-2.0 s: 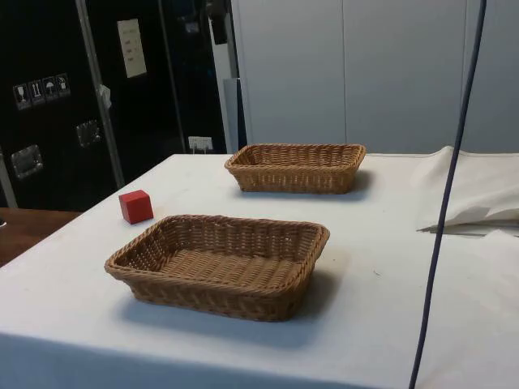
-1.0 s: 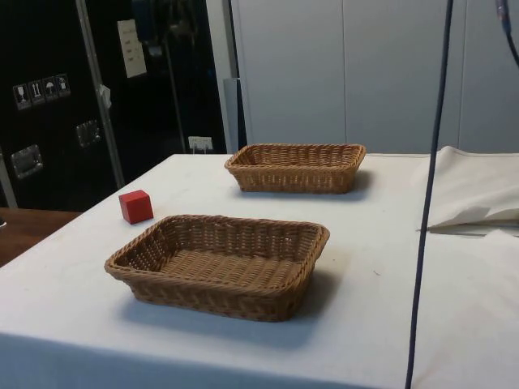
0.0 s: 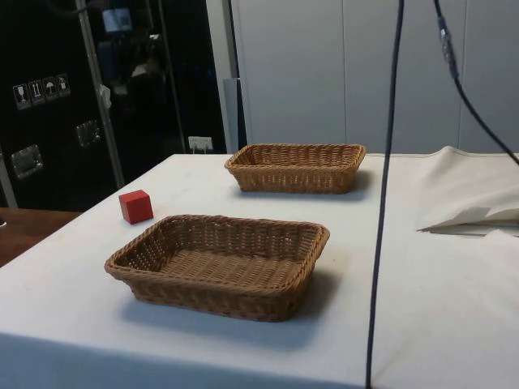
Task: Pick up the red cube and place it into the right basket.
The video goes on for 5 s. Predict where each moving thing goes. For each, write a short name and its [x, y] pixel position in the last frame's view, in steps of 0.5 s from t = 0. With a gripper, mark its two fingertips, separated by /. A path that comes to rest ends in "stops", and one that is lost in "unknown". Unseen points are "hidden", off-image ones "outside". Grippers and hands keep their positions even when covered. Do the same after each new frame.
robot gripper: [126, 110]/[162, 94] [110, 136]/[149, 124] [106, 165]/[148, 147] [105, 185]/[147, 166] [111, 201]/[151, 183] [116, 216]/[156, 197] [120, 214]/[158, 195] [125, 212]/[162, 194] [128, 211]/[158, 193] [130, 210]/[153, 192] [130, 205]/[152, 187]

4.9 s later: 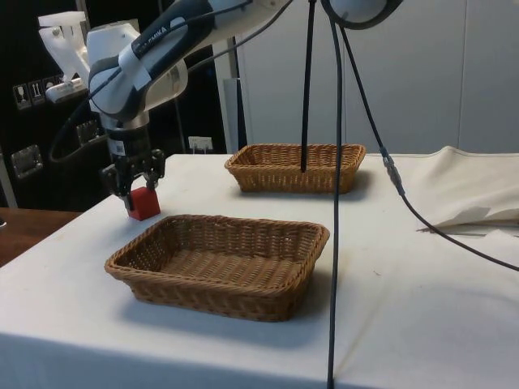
red cube: [143, 203] [140, 177] [139, 157] [153, 143] [166, 129] [180, 117] [191, 114] [202, 111] [218, 108] [238, 109] [253, 114]
robot gripper: [131, 210]/[152, 192] [126, 186]/[149, 166] [125, 164]/[148, 146] [139, 150]/[161, 132] [153, 135]/[174, 118] [167, 122]/[187, 105] [178, 119]/[199, 102] [190, 114]/[211, 100] [206, 112]/[227, 97] [227, 112]/[246, 97] [242, 118]/[261, 104]

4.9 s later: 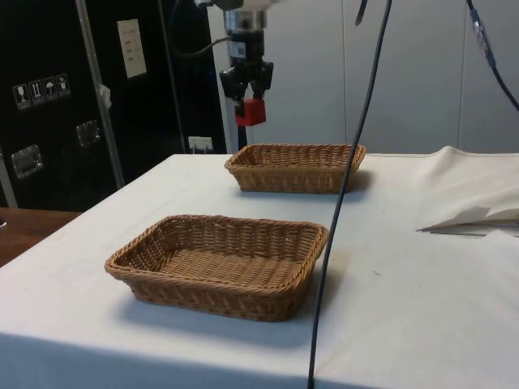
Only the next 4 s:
red cube: [251, 112] [260, 124] [270, 137] [280, 149] [282, 157] [282, 161] stops
robot gripper: [240, 116]/[259, 101] [250, 129]/[268, 114] [260, 141]/[278, 127] [270, 154]/[287, 139] [269, 161]/[291, 147] [267, 163]/[293, 151] [261, 150]/[289, 140] [253, 134]/[279, 124] [249, 126]/[273, 115]

